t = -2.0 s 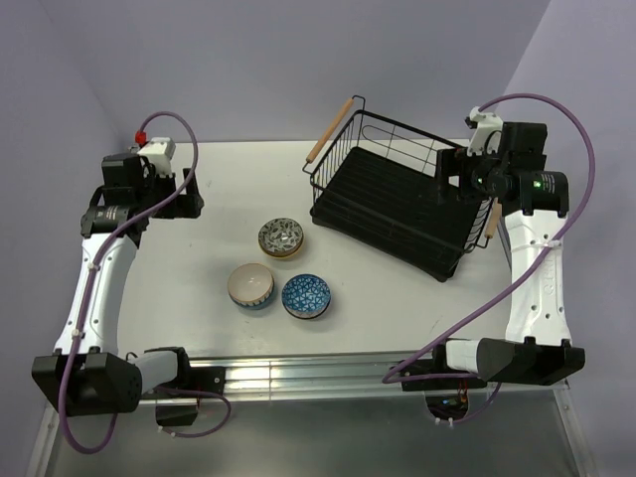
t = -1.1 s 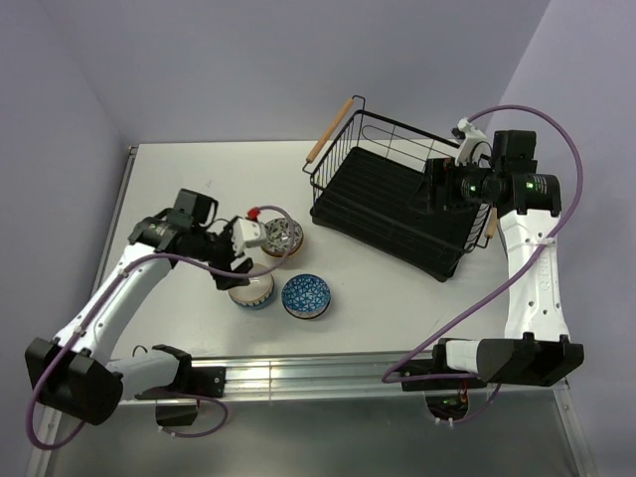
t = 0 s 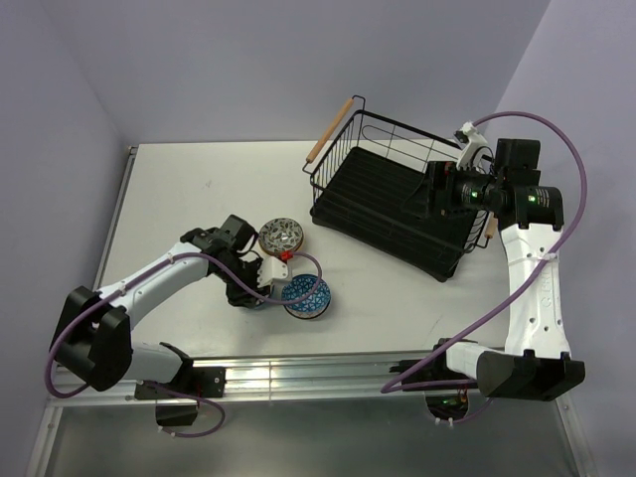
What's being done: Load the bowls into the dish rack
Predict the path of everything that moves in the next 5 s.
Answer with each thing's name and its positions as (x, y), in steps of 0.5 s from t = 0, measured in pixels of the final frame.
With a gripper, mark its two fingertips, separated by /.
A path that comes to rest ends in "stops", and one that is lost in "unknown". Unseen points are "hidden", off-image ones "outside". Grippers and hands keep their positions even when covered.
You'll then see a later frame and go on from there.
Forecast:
white bowl with dark stripes: (250, 284) (250, 283) (251, 274) (268, 201) (314, 154) (367, 168) (373, 172) (375, 171) (375, 171) (379, 172) (399, 165)
robot's left gripper: (254, 296)/(254, 307) (252, 303)/(252, 304) (252, 297)/(252, 298) (272, 229)/(273, 230) (323, 176)/(323, 177) (371, 191)/(372, 192) (381, 195)/(382, 196) (384, 193)/(384, 194) (384, 193)/(384, 194) (383, 191)/(389, 204) (372, 188)/(388, 218)
robot's right gripper: (403, 205)/(430, 203) (404, 202)/(430, 200) (404, 196)/(430, 195) (408, 167)/(431, 173) (408, 151)/(426, 163) (384, 163)/(400, 175) (376, 170)/(393, 182) (375, 175)/(390, 186) (375, 177)/(387, 186) (376, 178)/(388, 185) (396, 170)/(411, 176)

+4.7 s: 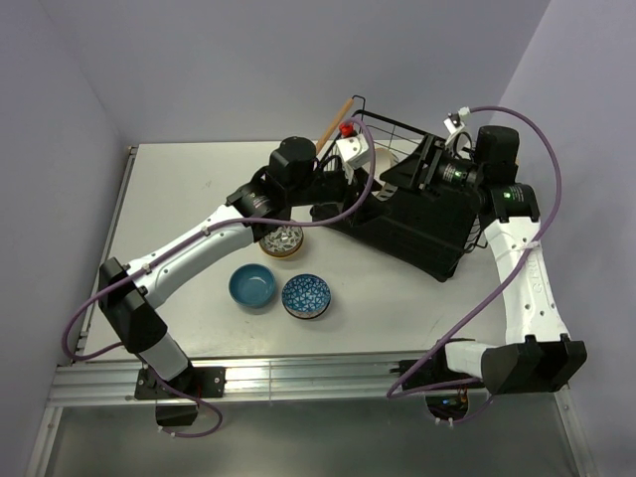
white bowl with dark stripes: (383, 173) (413, 159) (441, 159) (452, 169) (458, 180) (456, 187) (454, 192) stops
robot's left gripper: (382, 188)/(392, 210) (345, 177)/(363, 203) (261, 157)/(286, 175) (239, 170)/(268, 177) (229, 171)/(258, 177) (224, 178)/(253, 182) (221, 178)/(251, 181) (222, 177)/(251, 181) (221, 179)/(250, 183) (220, 201)/(247, 208) (223, 247)/(240, 252)
robot's right gripper: (382, 175)/(395, 183) (408, 162)/(427, 163) (432, 161)/(455, 156) (445, 173)/(468, 161) (449, 185)/(469, 171) (443, 196)/(460, 181) (447, 200)/(463, 184) (446, 204)/(464, 186) (445, 213)/(467, 190) (438, 179)/(469, 159) (419, 168)/(455, 153)

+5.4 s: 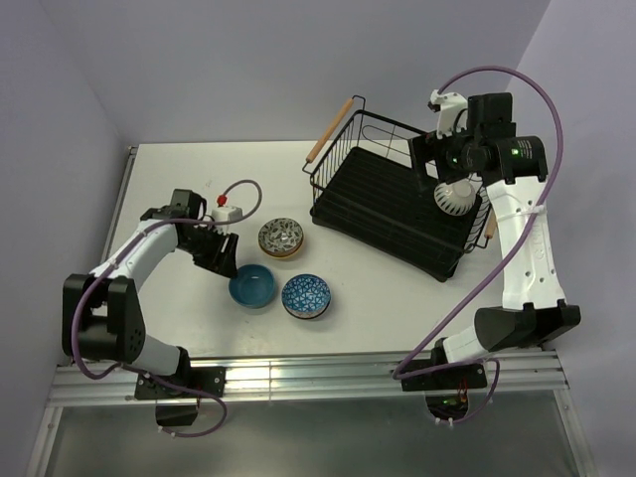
plain blue bowl: (252, 286) (251, 285) (252, 263) (265, 194) (280, 159) (290, 159) (293, 160) (294, 162) (294, 162) (297, 161) (347, 159)
robot's left gripper: (223, 271)/(237, 276) (232, 279)/(241, 283) (236, 276)/(237, 276) (255, 184)/(255, 185) (273, 155)/(273, 155) (287, 159)/(287, 159) (288, 161)/(289, 161) (290, 164)/(290, 164) (289, 165)/(290, 164) (288, 170)/(297, 168) (275, 171)/(292, 168)
robot's right gripper: (412, 180)/(446, 168) (409, 184)/(444, 172) (402, 184)/(435, 174) (379, 152)/(404, 147) (351, 146)/(367, 147) (308, 162)/(326, 159) (289, 172)/(310, 165) (294, 171)/(311, 167) (297, 171)/(312, 166) (302, 167)/(317, 163) (346, 164)/(362, 161)

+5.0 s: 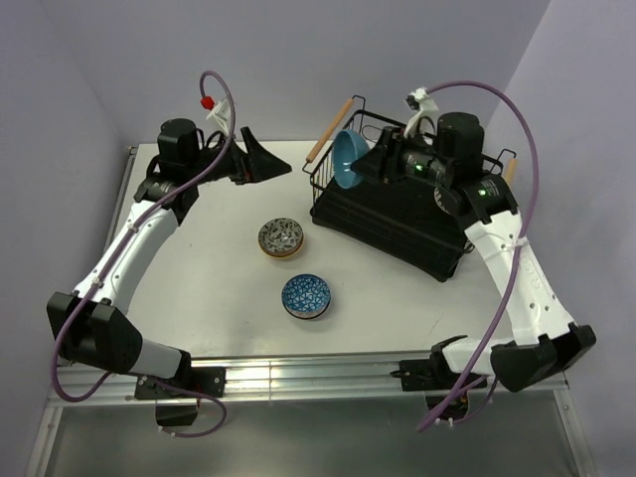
plain blue bowl: (351, 159) (411, 170) (443, 192) (455, 210) (454, 215) (450, 219) (446, 221) (443, 227) (440, 230) stops
robot's left gripper: (274, 169)/(291, 167) (251, 156)/(277, 154) (227, 163)/(259, 159) (215, 171)/(248, 166) (205, 181)/(238, 175) (201, 180)/(234, 174) (200, 180)/(232, 174) (199, 180)/(232, 174) (200, 181)/(232, 175) (209, 185)/(240, 184) (242, 215)/(260, 221)
robot's right gripper: (352, 164)/(368, 162) (407, 177)/(427, 175) (429, 200)/(450, 196) (439, 211)/(460, 207) (438, 218)/(457, 212) (436, 221)/(456, 214) (436, 226)/(454, 217) (431, 239)/(454, 228) (427, 247)/(456, 234) (423, 200)/(460, 191) (417, 175)/(453, 165)

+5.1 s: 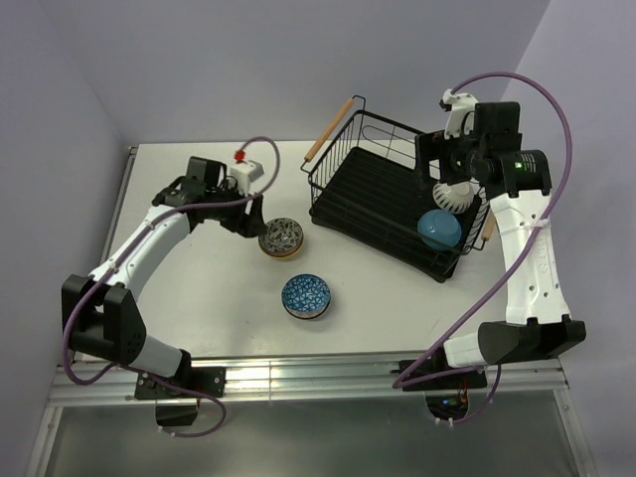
pink bowl with black floral interior: (280, 236) (280, 236) (280, 236) (280, 236) (280, 235) (279, 230) (278, 219) (280, 197) (295, 175) (308, 164) (316, 166)
robot's left gripper: (249, 221)/(266, 231) (273, 237)/(277, 254) (278, 247)/(277, 264) (280, 254)/(279, 264) (281, 254)/(281, 256) (279, 250)/(279, 251) (278, 238)/(278, 239) (276, 207)/(277, 209) (290, 179)/(291, 180) (313, 173)/(313, 175) (320, 172)/(321, 174)
robot's right gripper: (415, 176)/(451, 167) (405, 184)/(439, 176) (403, 188)/(436, 180) (402, 190)/(435, 183) (402, 191)/(435, 183) (399, 191)/(430, 184) (391, 185)/(421, 179) (375, 179)/(398, 182) (350, 166)/(369, 182) (334, 161)/(348, 180) (328, 158)/(338, 180)

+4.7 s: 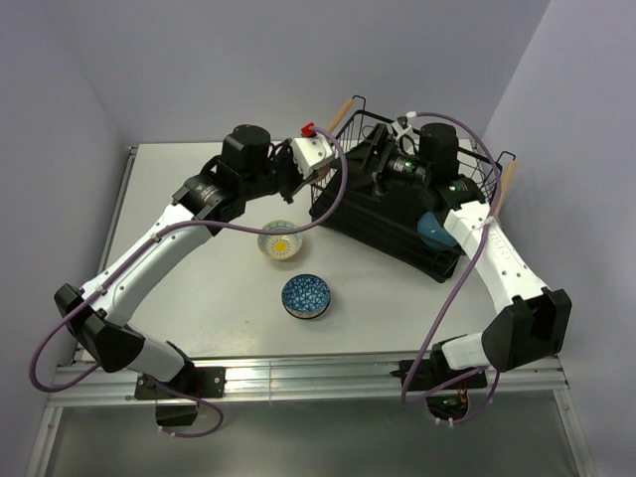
pink bowl with black floral interior: (313, 164) (318, 167) (319, 167) (302, 151) (265, 202) (251, 189) (249, 185) (235, 188) (234, 189) (238, 191) (239, 191)
robot's left gripper: (317, 172)/(318, 174) (321, 173)/(322, 174) (324, 172)/(325, 174) (328, 175)/(328, 176) (324, 162)/(324, 162) (214, 143)/(238, 148) (221, 169)/(245, 168) (225, 183)/(244, 181) (224, 190)/(246, 188) (218, 175)/(242, 174) (218, 191)/(240, 190)
robot's right gripper: (331, 164)/(343, 184) (326, 159)/(335, 182) (322, 162)/(330, 189) (315, 176)/(317, 185) (320, 176)/(320, 176) (336, 165)/(336, 165) (342, 169)/(353, 173) (340, 170)/(358, 176) (341, 171)/(358, 176) (340, 172)/(359, 177) (341, 177)/(365, 178)

